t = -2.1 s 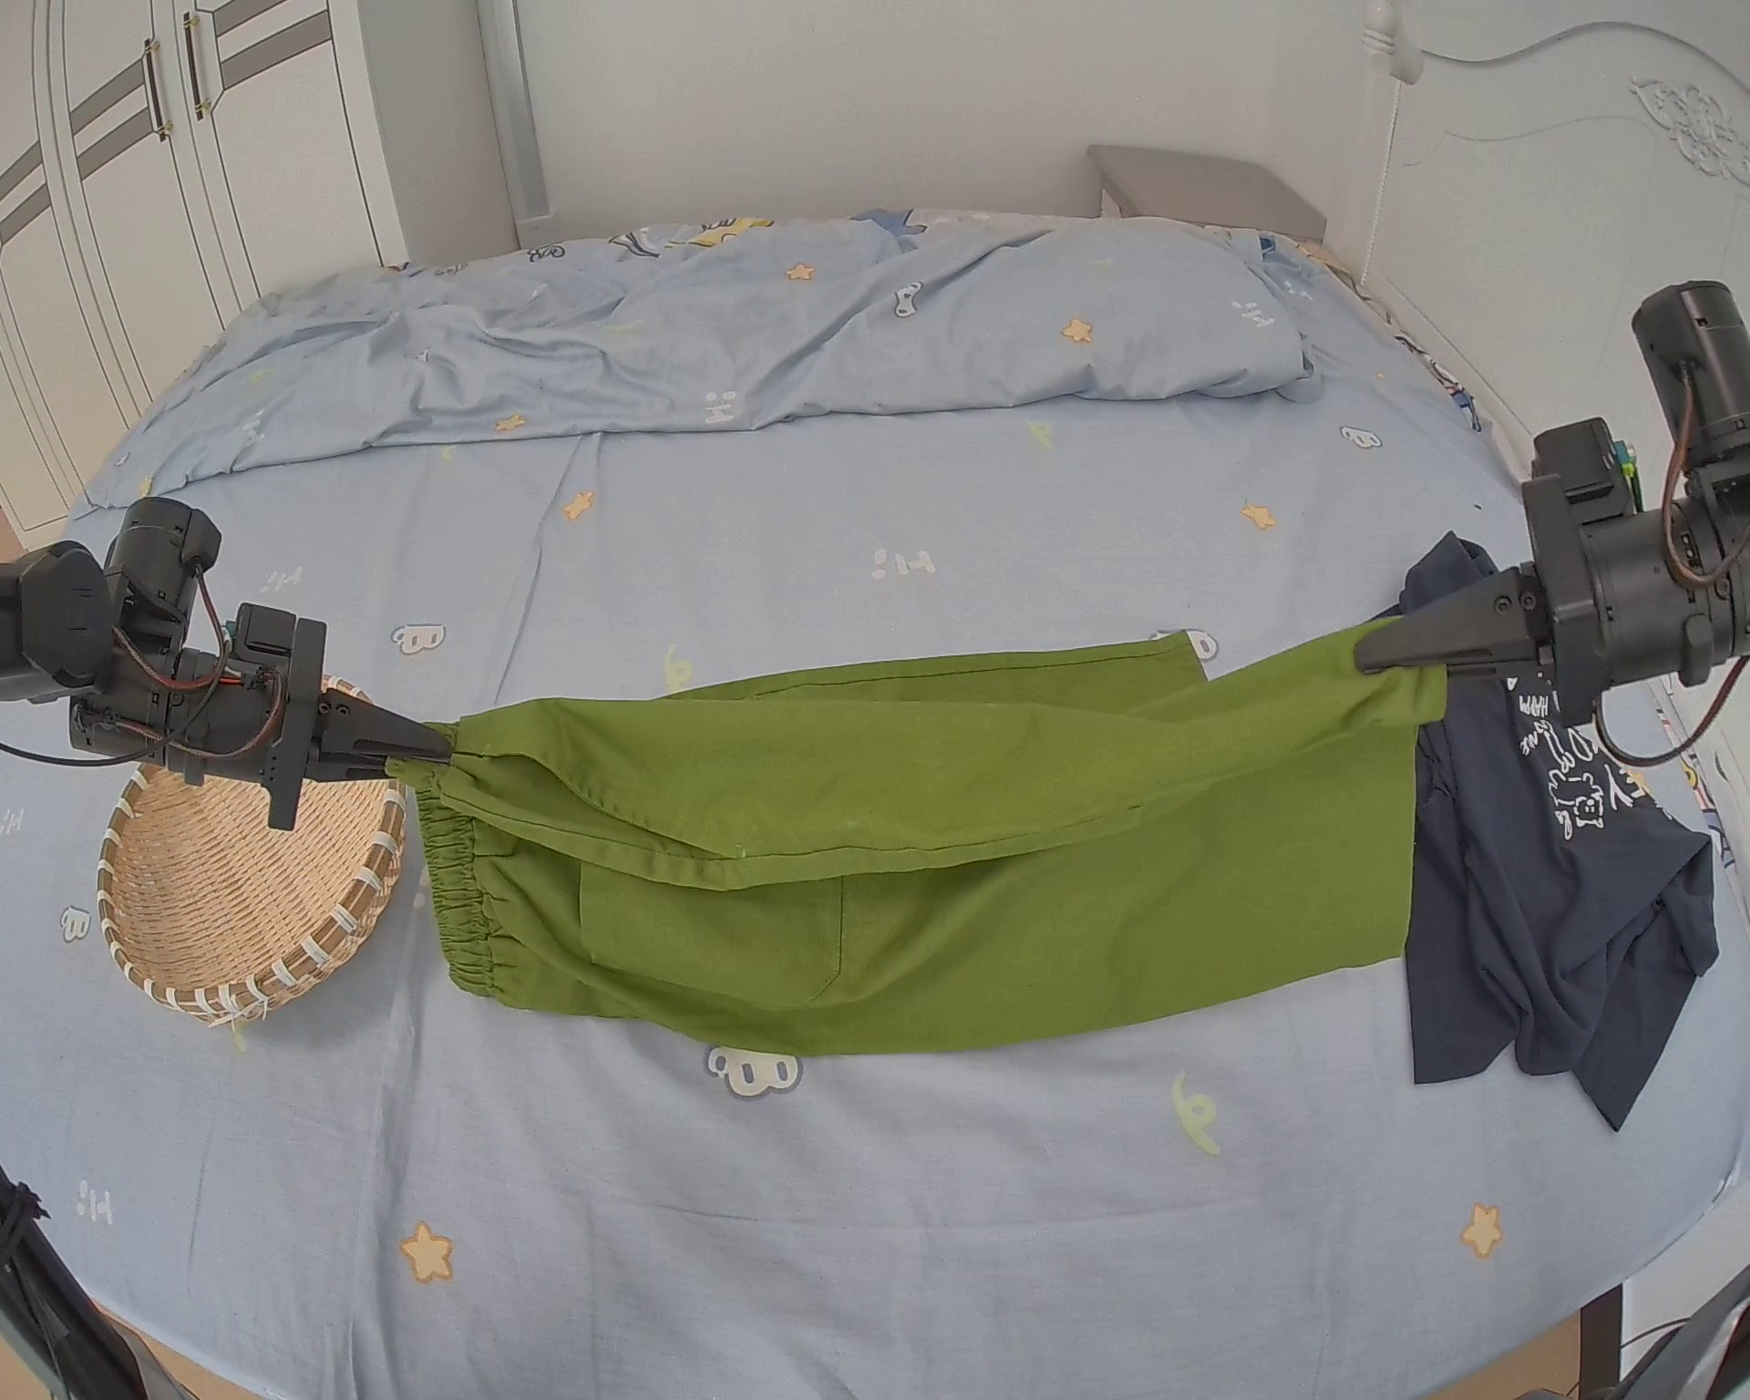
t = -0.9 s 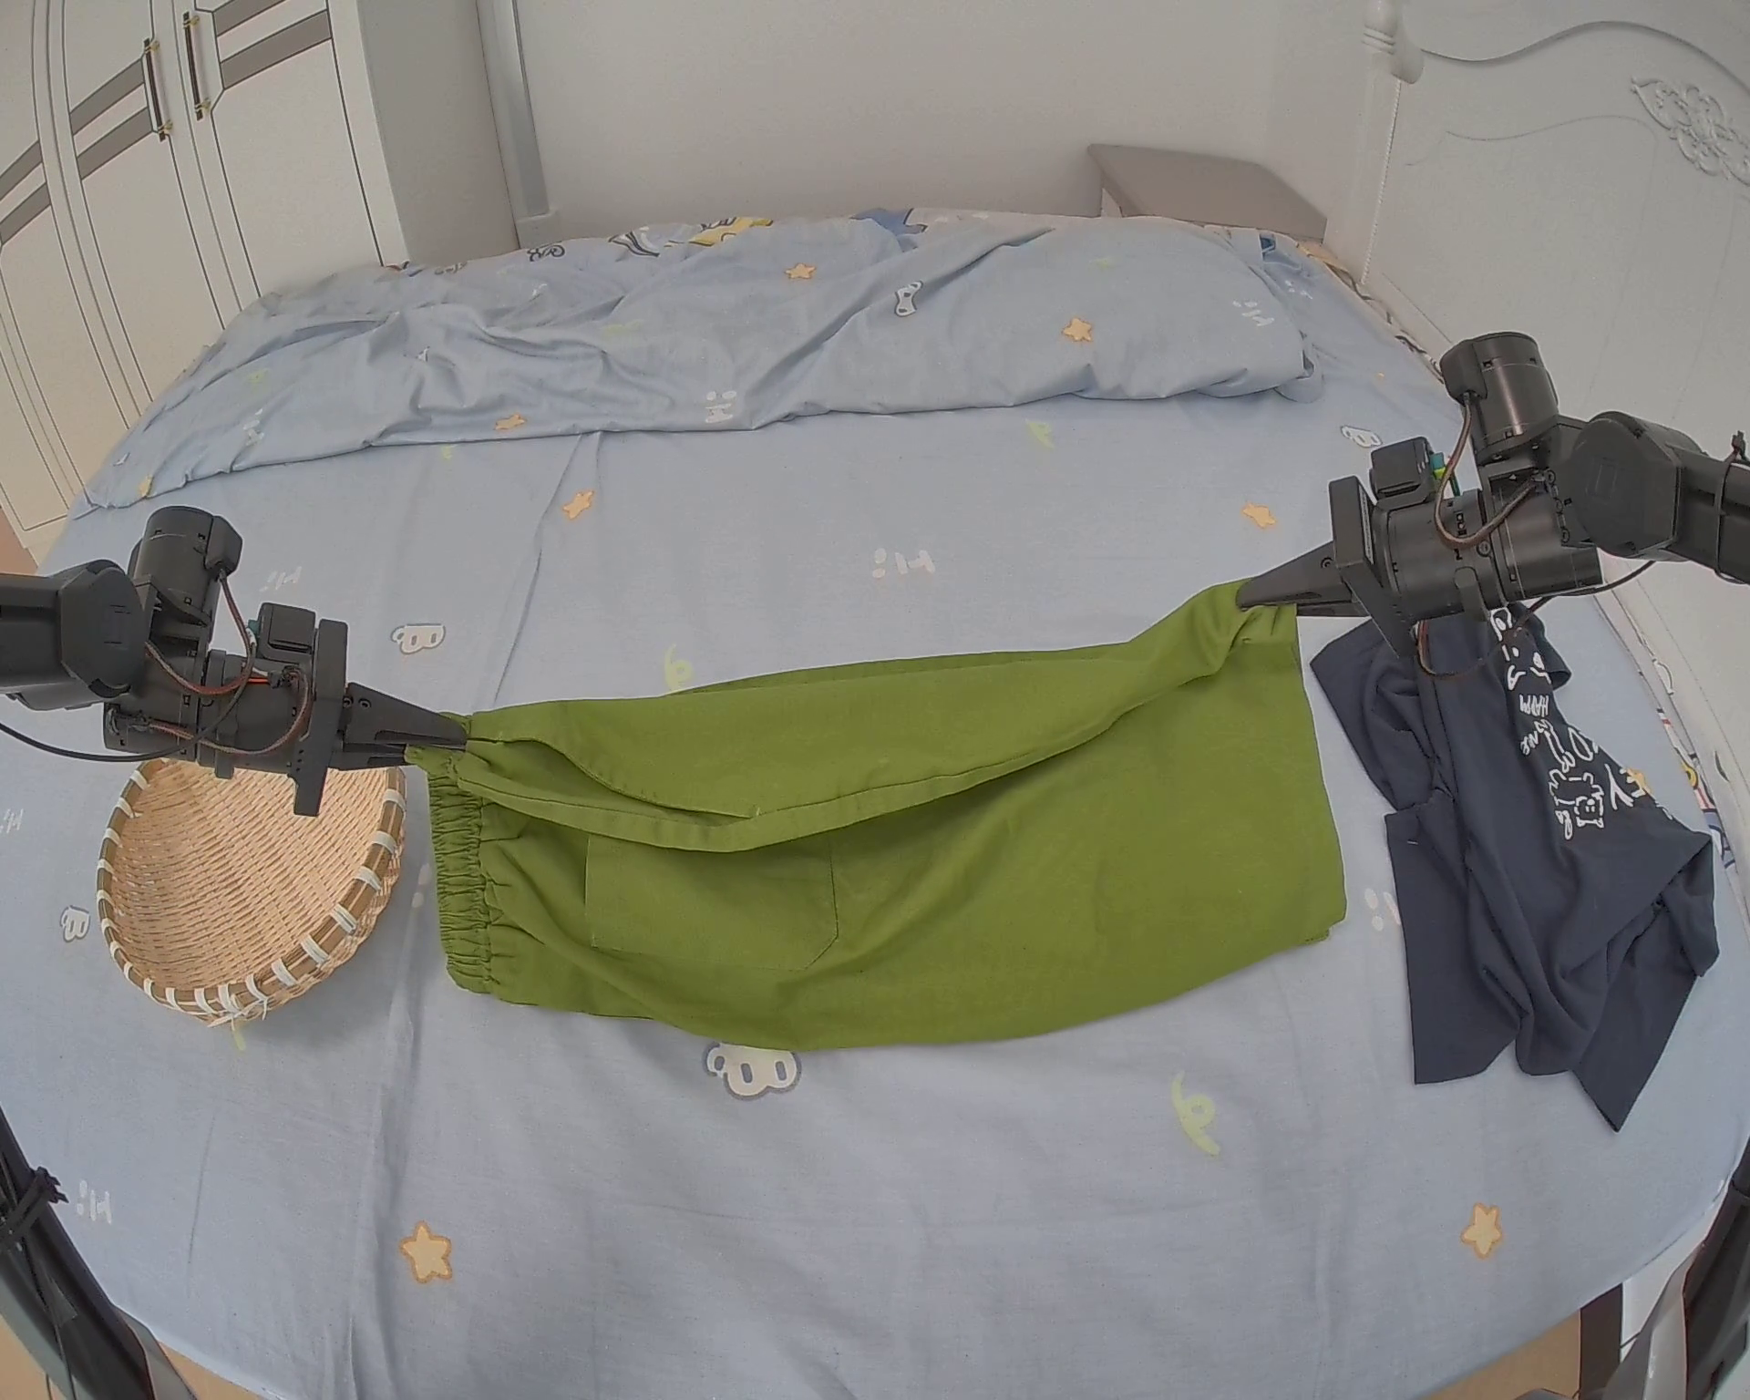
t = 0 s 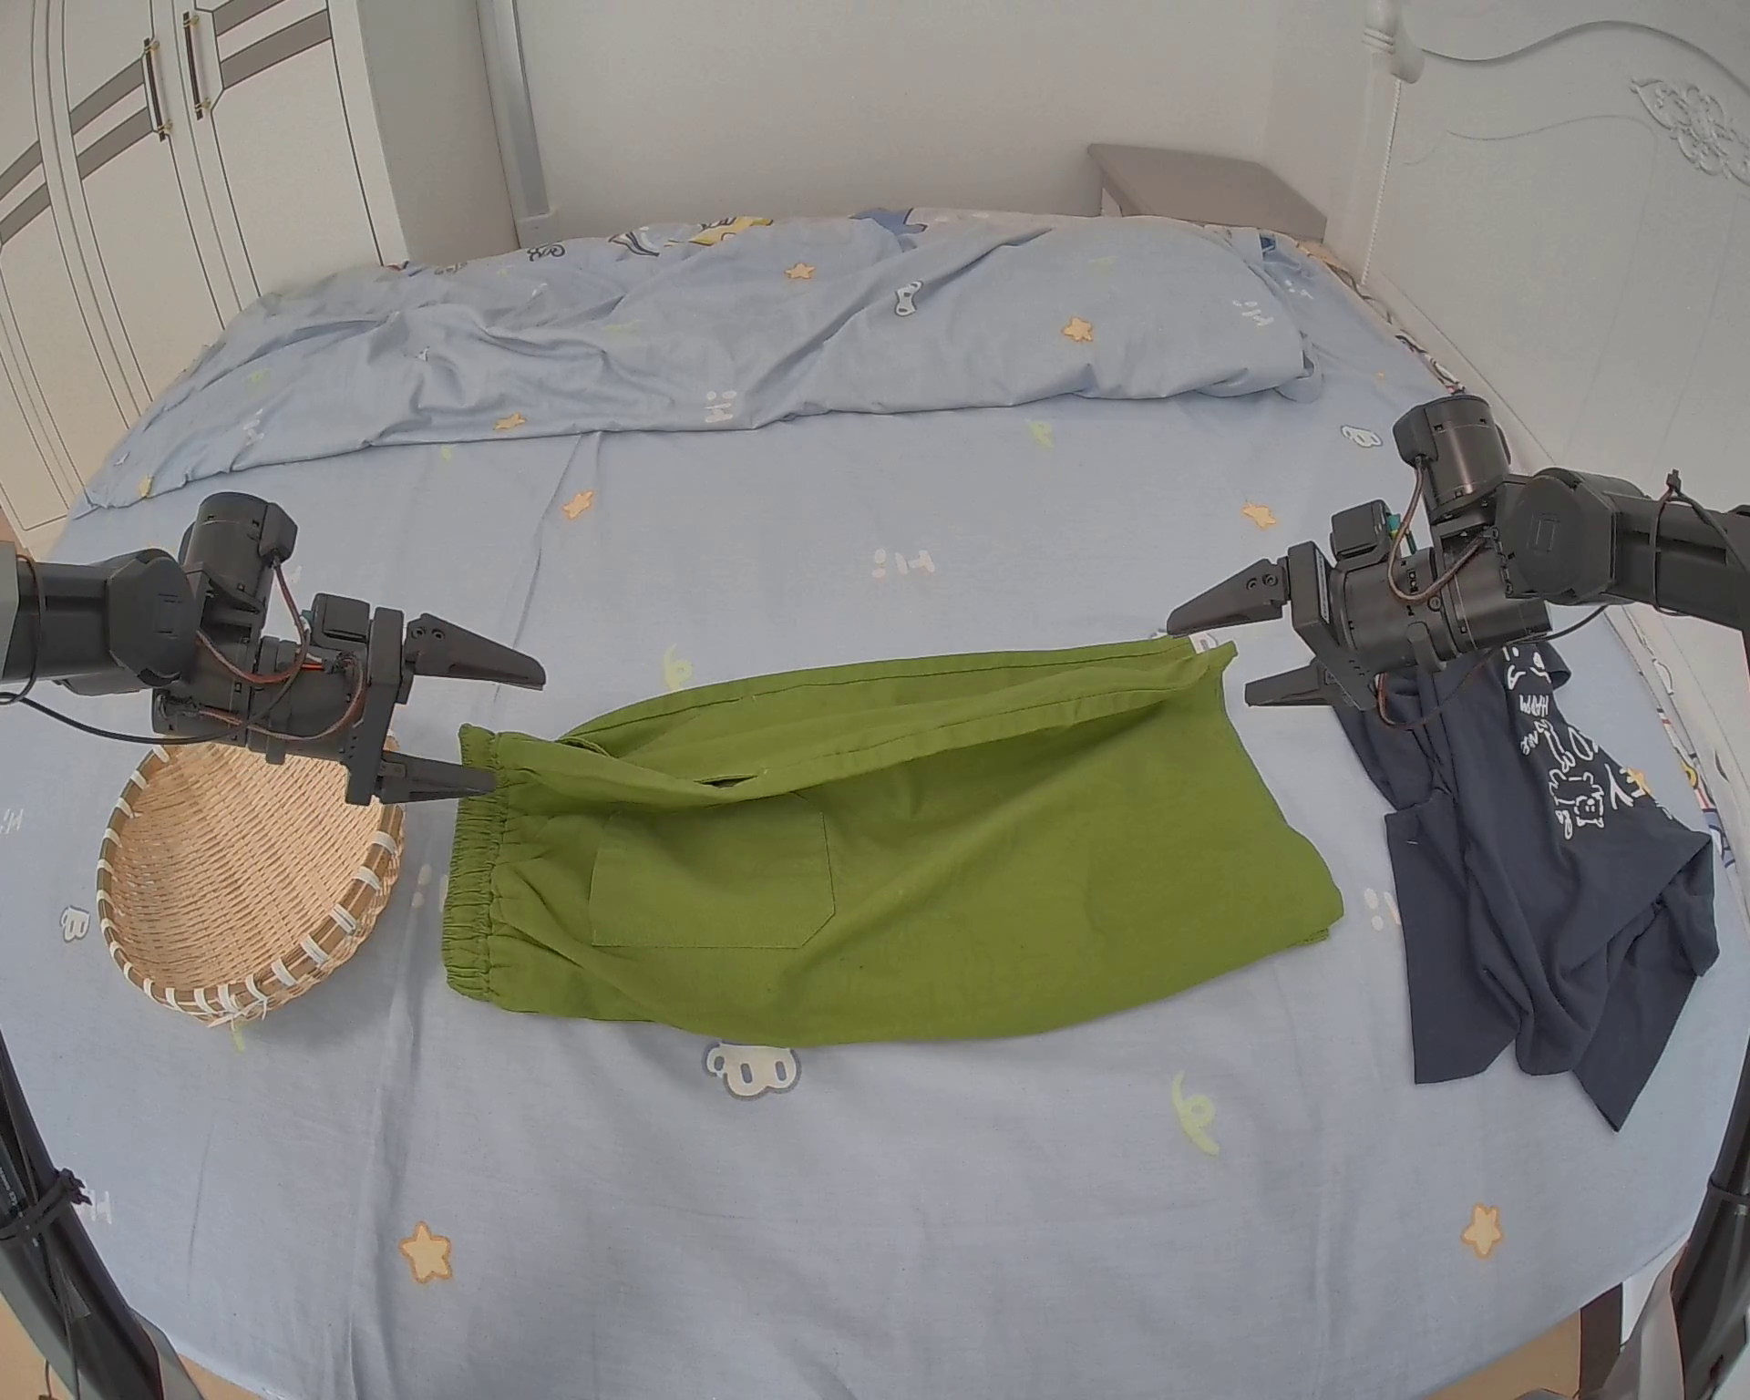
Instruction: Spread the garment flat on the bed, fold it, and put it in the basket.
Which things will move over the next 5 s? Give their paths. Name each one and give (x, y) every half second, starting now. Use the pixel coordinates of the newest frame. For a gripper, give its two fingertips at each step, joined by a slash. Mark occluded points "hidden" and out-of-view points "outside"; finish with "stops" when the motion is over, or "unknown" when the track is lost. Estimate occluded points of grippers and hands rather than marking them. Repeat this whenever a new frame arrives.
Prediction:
robot's left gripper: (485, 772)/(530, 670) (527, 686)/(566, 580) (529, 678)/(565, 570) (473, 832)/(519, 737) (433, 870)/(509, 820) (469, 881)/(557, 842) (488, 885)/(564, 818) (527, 889)/(563, 826) (523, 851)/(530, 837) stops
robot's right gripper: (1166, 632)/(1241, 696) (1174, 631)/(1249, 697) (1225, 621)/(1292, 694) (1274, 658)/(1334, 727) (1282, 694)/(1341, 758) (1270, 707)/(1330, 769) (1257, 719)/(1319, 780) (1255, 721)/(1318, 781) (1265, 749)/(1332, 810) (1251, 836)/(1319, 891) (1226, 850)/(1279, 920)

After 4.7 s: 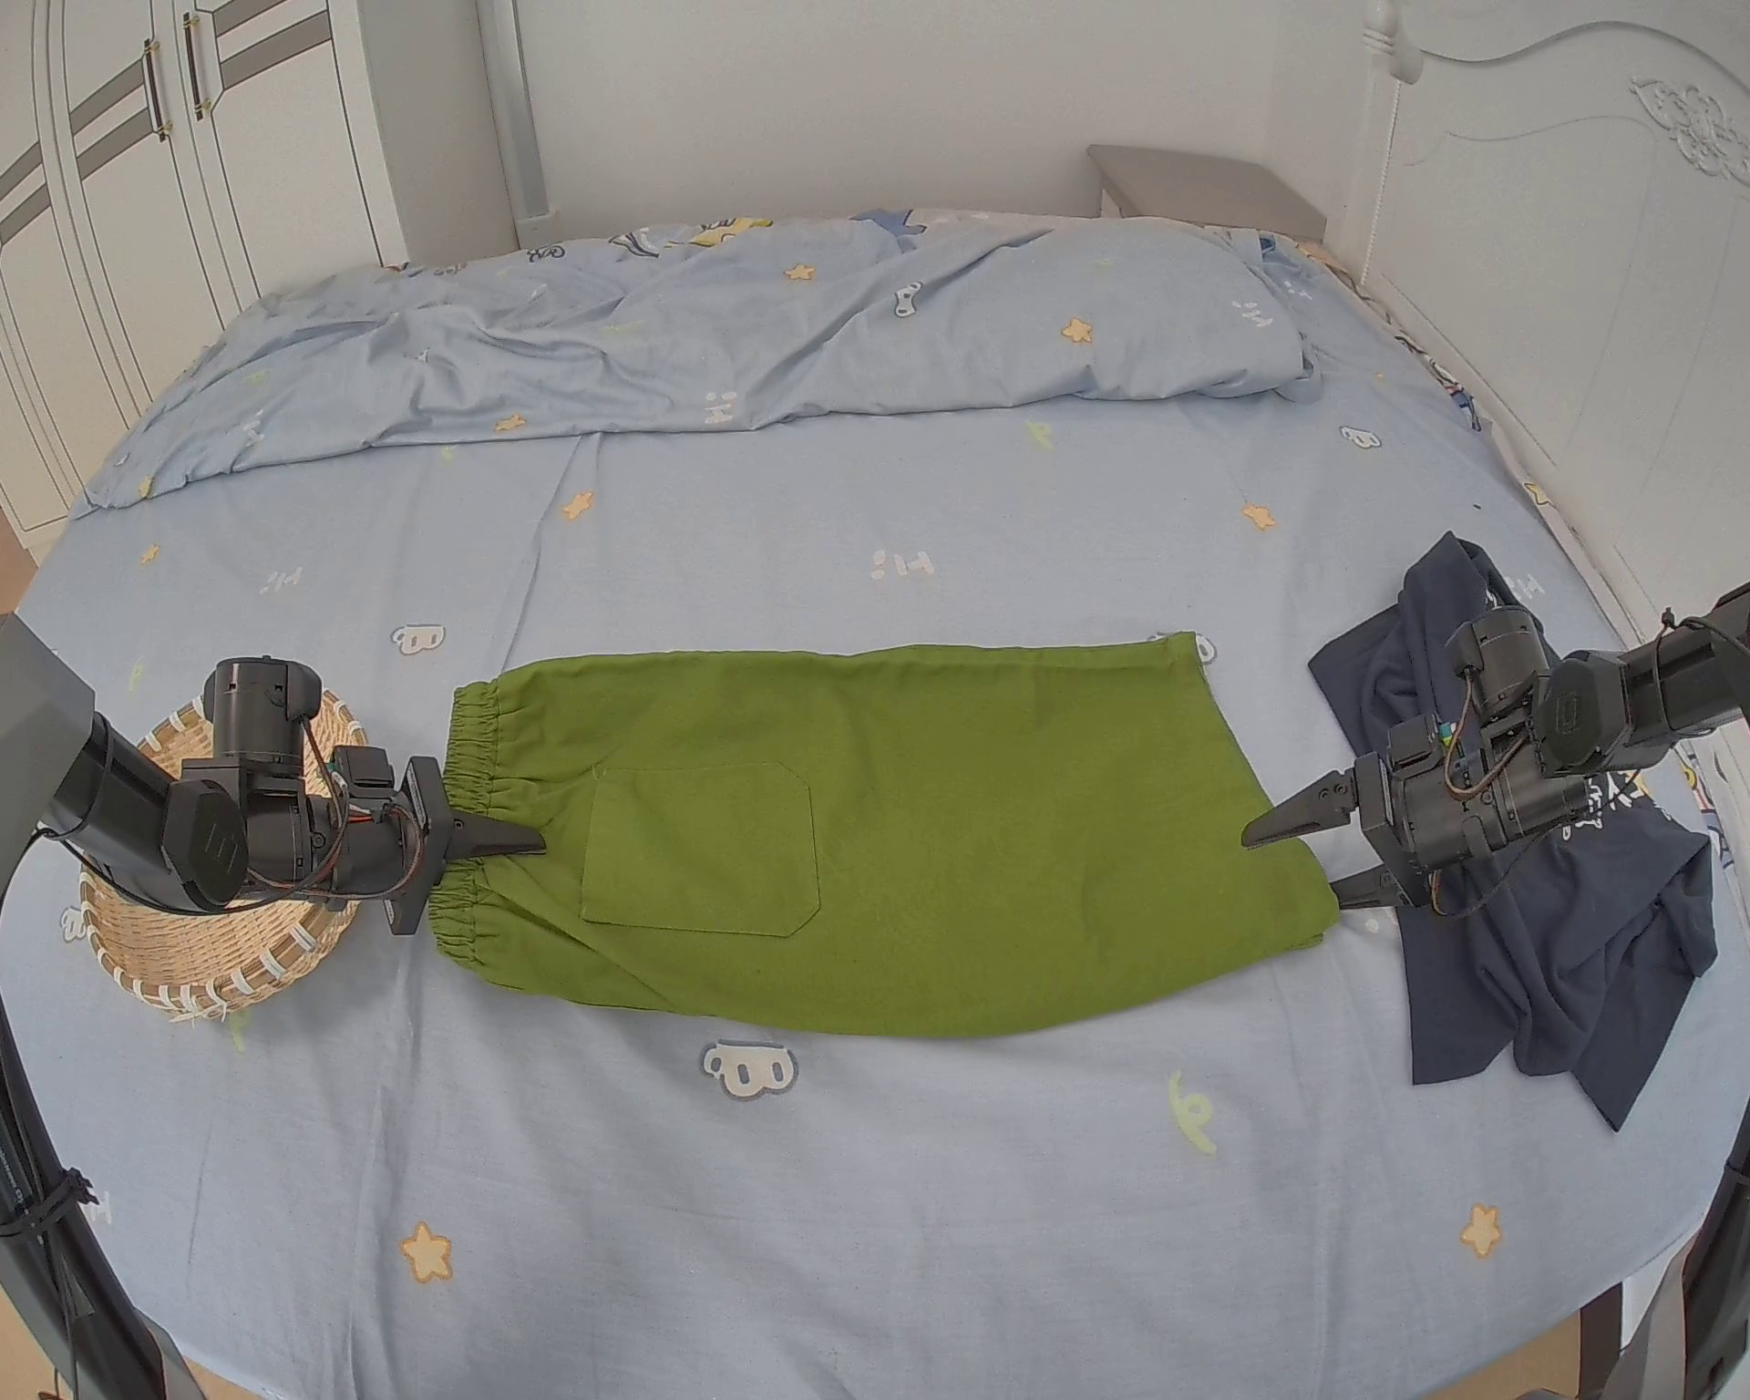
green shorts: (870, 831) (870, 831) (872, 846) (875, 861) (879, 1035) (868, 1154) (860, 1173) (805, 1159) (737, 1141) (696, 1121) (773, 1110)
robot's left gripper: (522, 848)/(529, 834) (521, 847)/(528, 833) (521, 848)/(528, 834) (503, 893)/(510, 878) (474, 1035)/(482, 1023) (438, 1208)/(447, 1201) (436, 1199)/(444, 1193) (366, 1153)/(378, 1149) (245, 1049)/(259, 1046) (311, 1011)/(329, 1013) (542, 958)/(572, 956)
robot's right gripper: (1238, 848)/(1299, 908) (1228, 845)/(1272, 922) (1273, 869)/(1278, 878) (1321, 862)/(1326, 872) (1347, 1073)/(1352, 1080) (1320, 1239)/(1324, 1240) (1311, 1223)/(1345, 1236) (1379, 1028)/(1433, 1037) (1404, 954)/(1461, 952) stops

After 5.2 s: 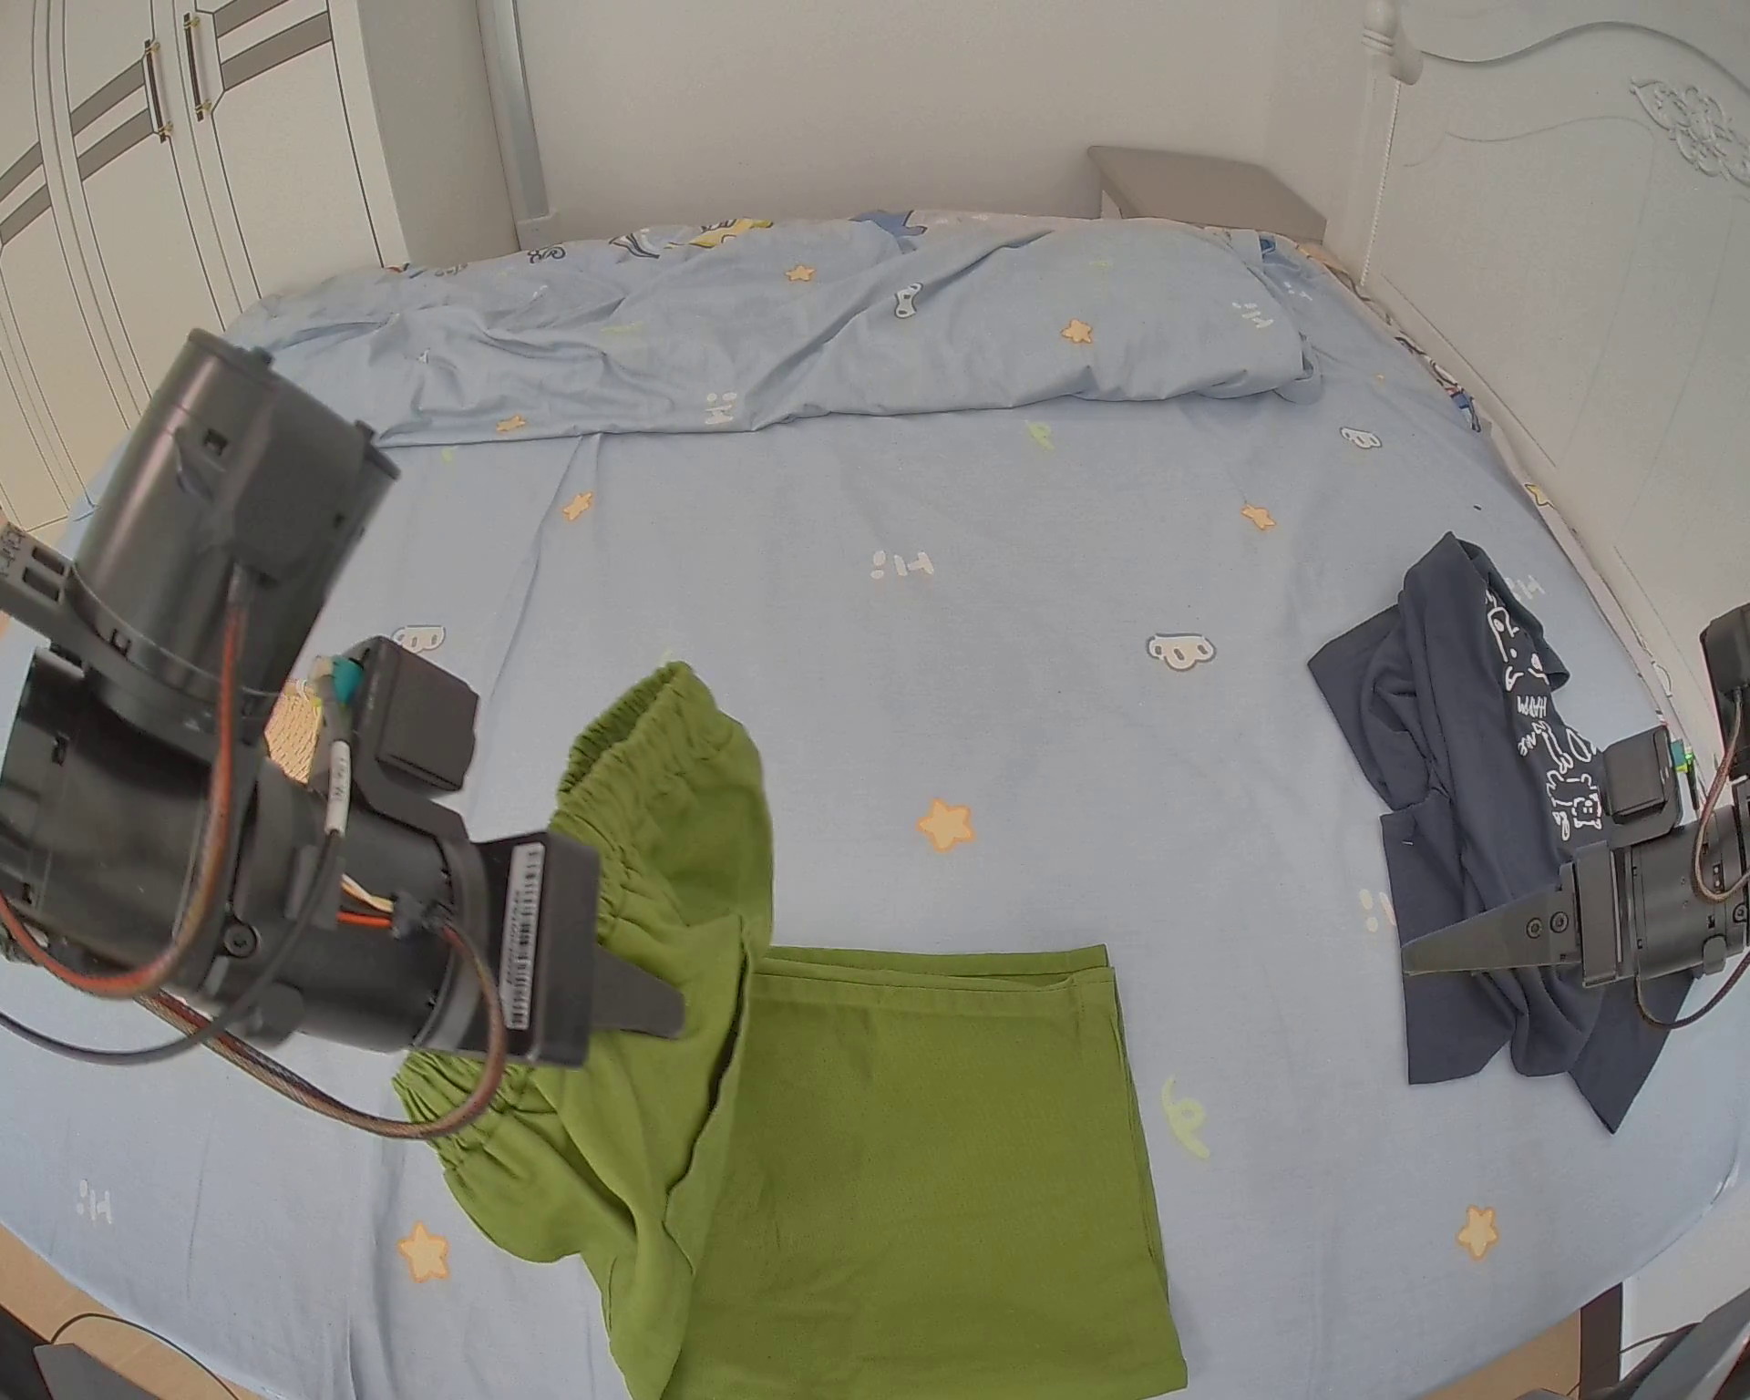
green shorts: (812, 1116) (865, 1125) (880, 1142) (886, 1161) (893, 1176) (898, 1176) (904, 1176) (908, 1176) (908, 1176) (908, 1176) (893, 1166)
robot's left gripper: (638, 993)/(671, 992) (794, 1076)/(831, 1075) (844, 1107)/(1041, 1089) (832, 1077)/(1080, 1014) (603, 1094)/(734, 1026) (555, 1126)/(643, 1095) (570, 1146)/(658, 1119) (618, 1166)/(711, 1150) (659, 1184)/(755, 1164) (744, 1195)/(841, 1167) (805, 1201)/(816, 1197)
robot's right gripper: (1401, 963)/(1462, 958) (1382, 983)/(1452, 974) (1378, 988)/(1448, 979) (1374, 993)/(1445, 983) (1277, 1100)/(1347, 1048) (955, 1283)/(1045, 1172) (952, 1398)/(1047, 1305) outside/(1158, 1335) (1154, 1238)/(1228, 1162) (1346, 948)/(1376, 927) (1402, 874)/(1417, 870)

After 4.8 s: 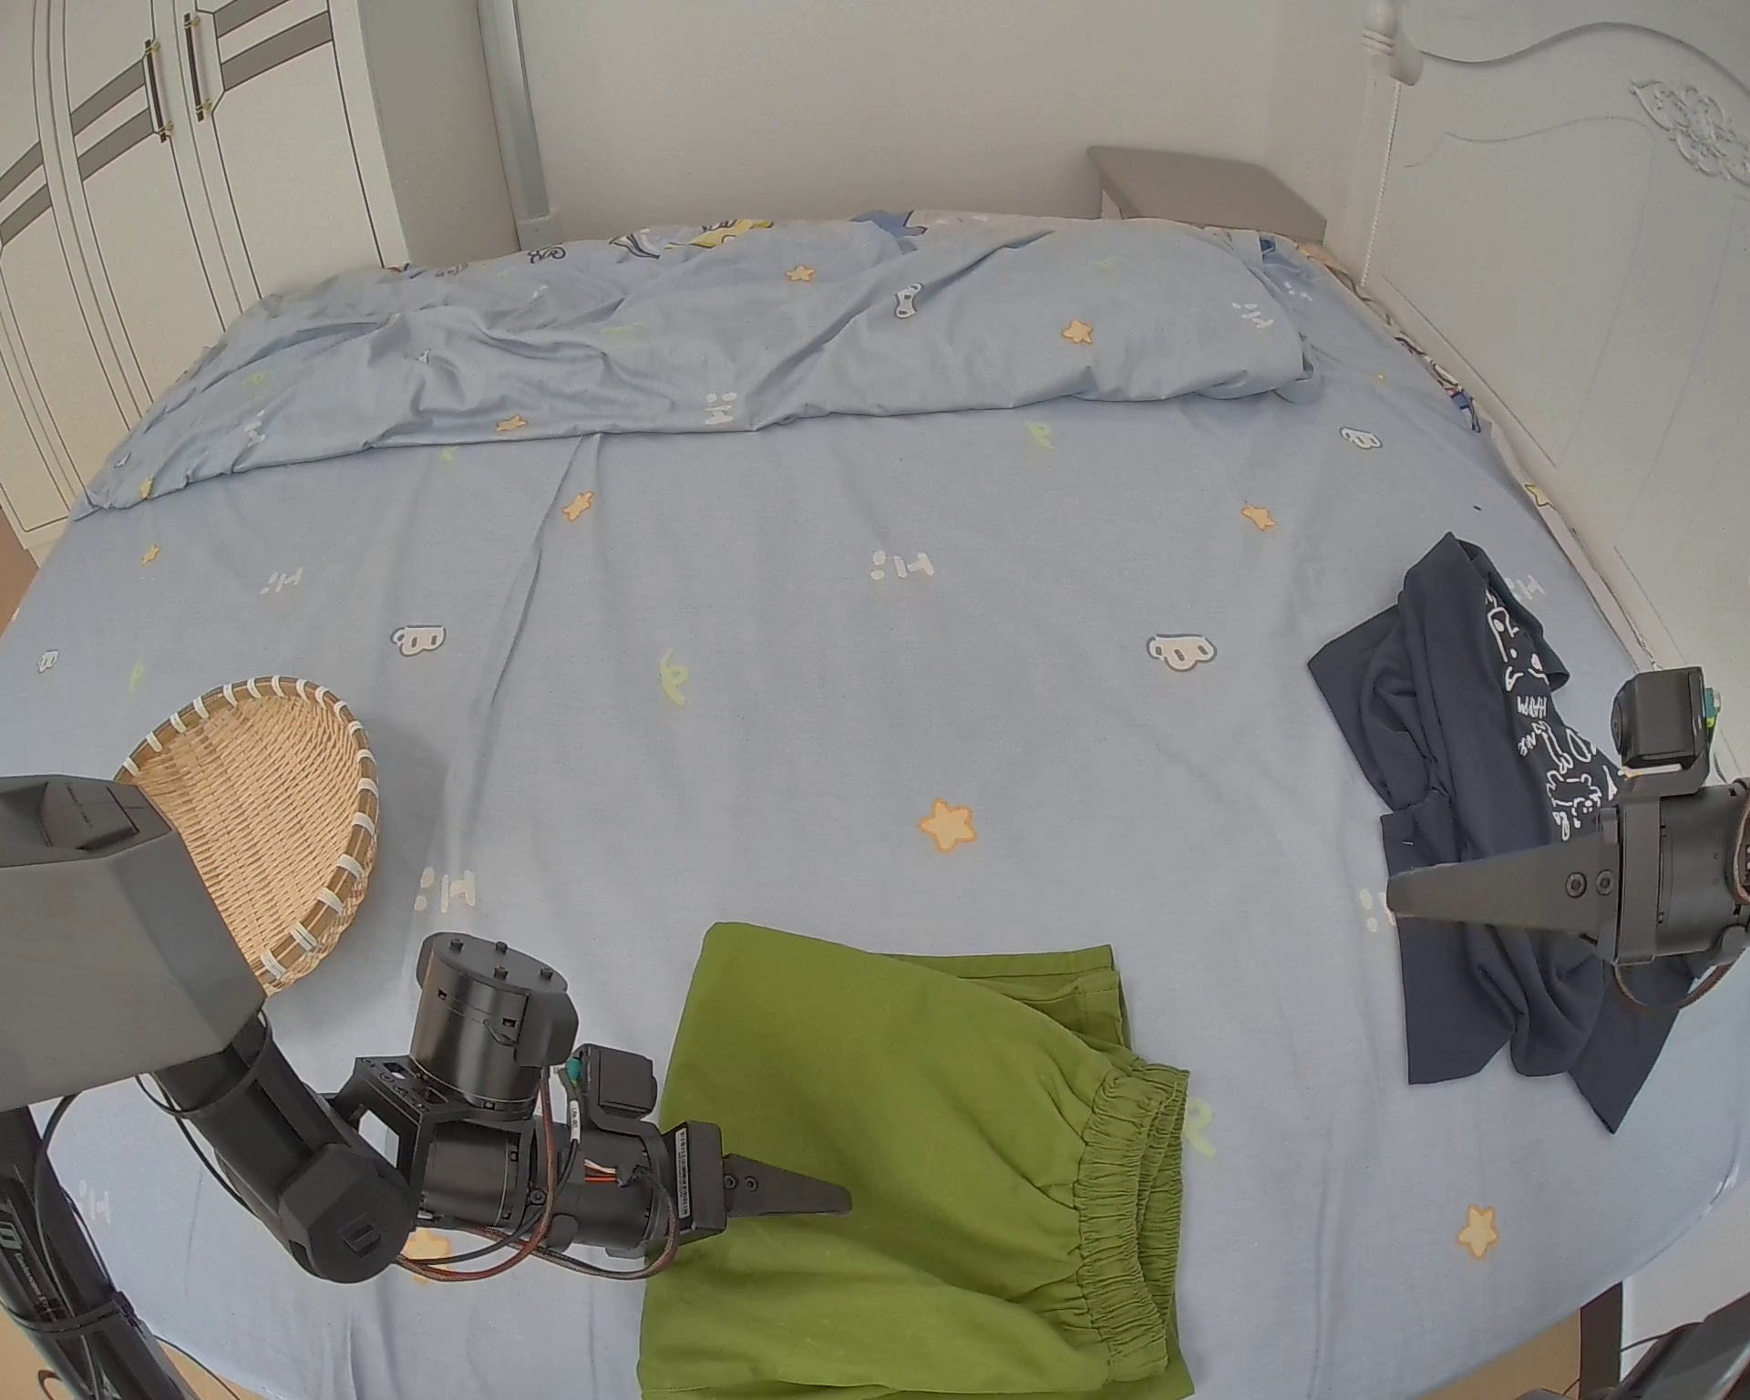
green shorts: (911, 1176) (859, 1147) (779, 1108) (705, 1033) (714, 1037) (634, 966) (540, 881) (451, 802) (447, 818) (444, 834) (443, 839)
round wicker basket: (230, 848) (230, 848) (232, 848) (277, 857) (367, 870) (390, 878) (402, 885) stops
robot's left gripper: (775, 1211)/(838, 1190) (784, 1176)/(792, 1173) (679, 1093)/(687, 1087) (613, 984)/(621, 977) (625, 1003)/(634, 997) (652, 915)/(662, 912) (497, 592)/(505, 588) (351, 747)/(358, 742) (359, 900)/(366, 894) (382, 925)/(390, 918) (299, 928)/(385, 856)
robot's right gripper: (1386, 900)/(1406, 888) (1413, 858)/(1431, 861) (1410, 862)/(1428, 867) (1406, 868)/(1424, 872) (1404, 872)/(1423, 875) (1405, 882)/(1424, 881) (1404, 881)/(1425, 877) (1400, 892)/(1420, 884) stops

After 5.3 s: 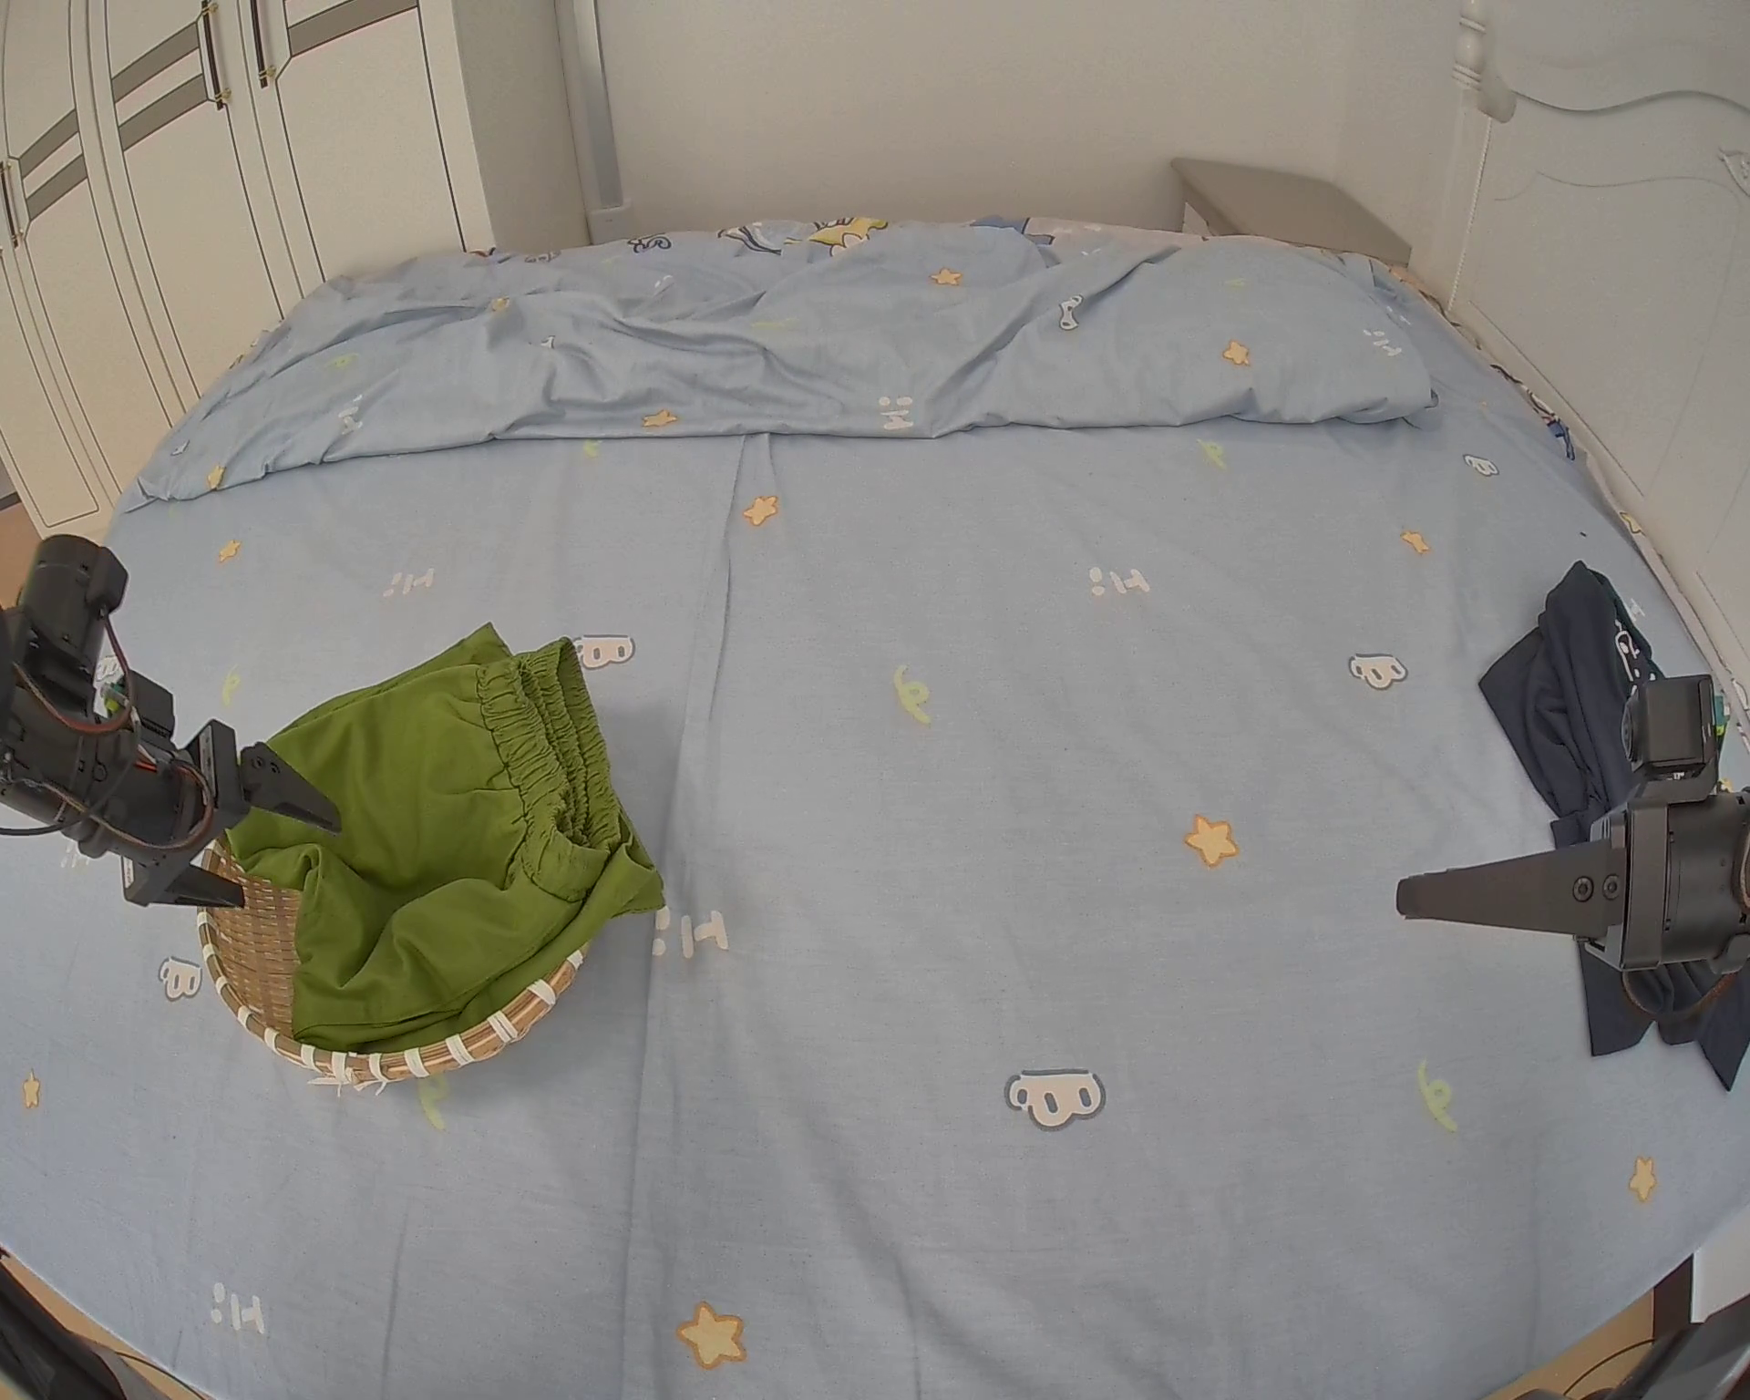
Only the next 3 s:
robot's left gripper: (239, 886)/(328, 812) (139, 877)/(229, 800) (33, 1163)/(86, 1184) (77, 1262)/(162, 1308) (43, 1152)/(152, 1208) (76, 1174)/(195, 1236) unknown
robot's right gripper: (1396, 902)/(1417, 892) (1418, 1054)/(1456, 1004) (1556, 1283)/(1591, 1163) (1561, 1344)/(1621, 1215) (1659, 1154)/(1735, 1094) (1641, 1177)/(1734, 1116) unknown

